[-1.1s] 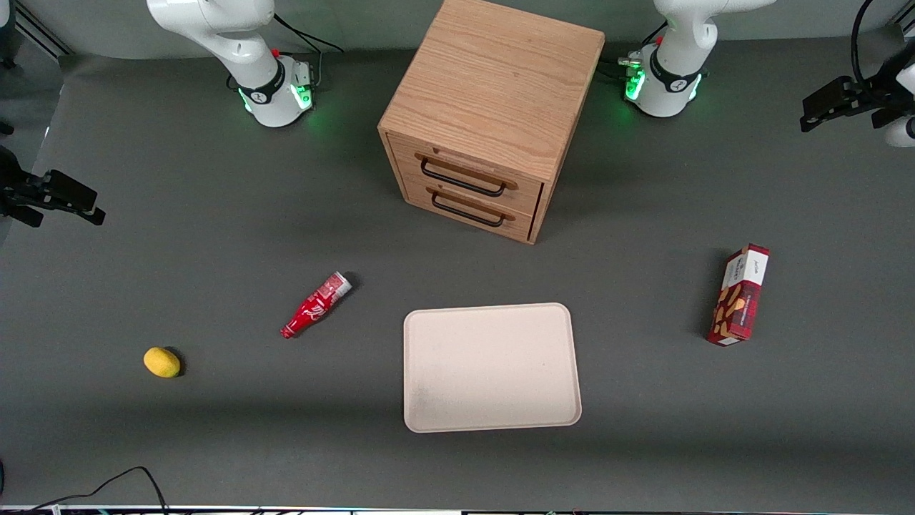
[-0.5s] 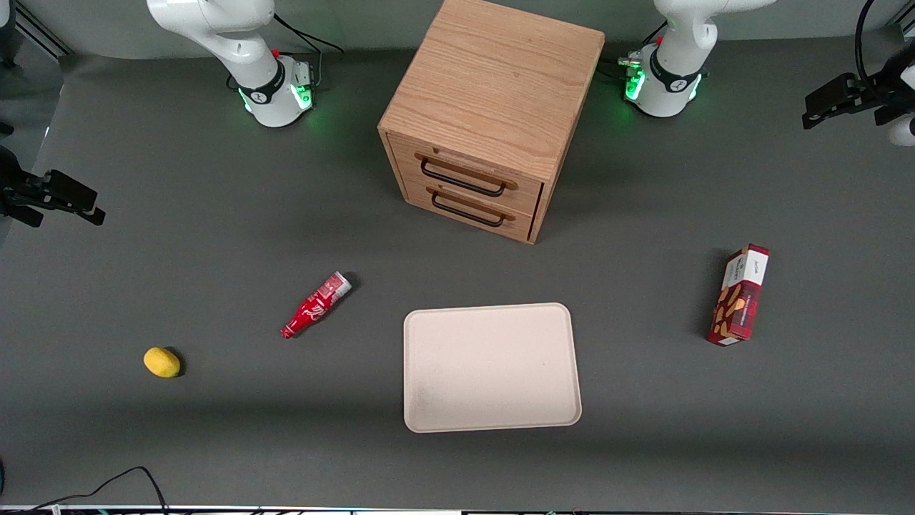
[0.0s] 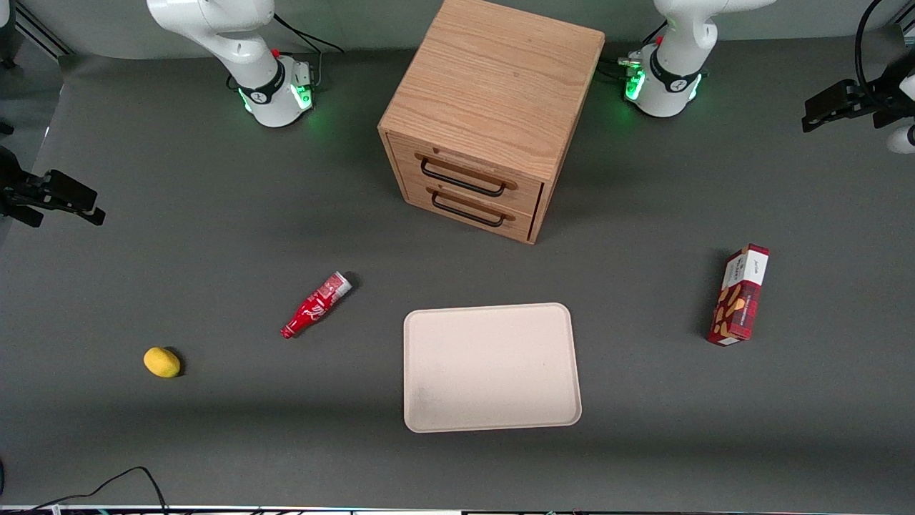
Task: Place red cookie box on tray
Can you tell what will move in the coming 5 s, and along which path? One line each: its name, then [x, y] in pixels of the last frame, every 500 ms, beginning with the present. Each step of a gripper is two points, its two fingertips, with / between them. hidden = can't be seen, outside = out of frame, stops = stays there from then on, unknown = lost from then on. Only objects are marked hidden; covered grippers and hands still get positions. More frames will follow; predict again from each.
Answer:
red cookie box: [739, 295] [739, 295] [739, 295] [739, 295] [739, 295] [737, 295] [745, 293] [773, 280] [750, 258] [634, 294] [589, 339]
gripper: [805, 127]/[871, 123] [823, 126]/[892, 122] [829, 199]/[888, 210] [761, 265]/[805, 278] [729, 282]/[769, 293] [725, 291]/[745, 296] [732, 292]/[742, 295] [787, 276]/[800, 280] [731, 250]/[745, 250] [619, 297]/[632, 296] [578, 340]/[589, 338]

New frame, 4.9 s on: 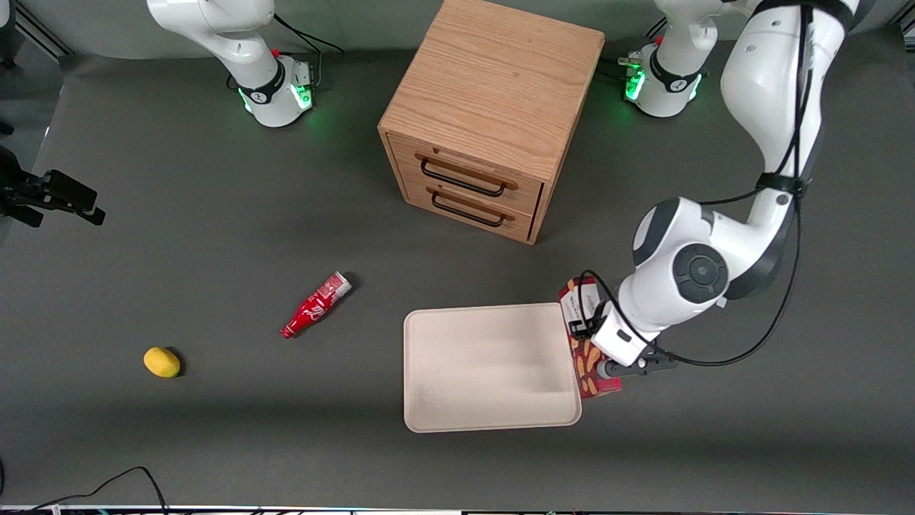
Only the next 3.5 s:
red cookie box: [590, 338] [573, 348] [564, 352] stops
gripper: [581, 336]/[592, 334] [551, 350]/[562, 349] [555, 352]/[566, 351] [546, 352]/[580, 349] [574, 345]/[618, 338] [680, 285]/[734, 273] [805, 178]/[867, 171] [807, 110]/[869, 105]

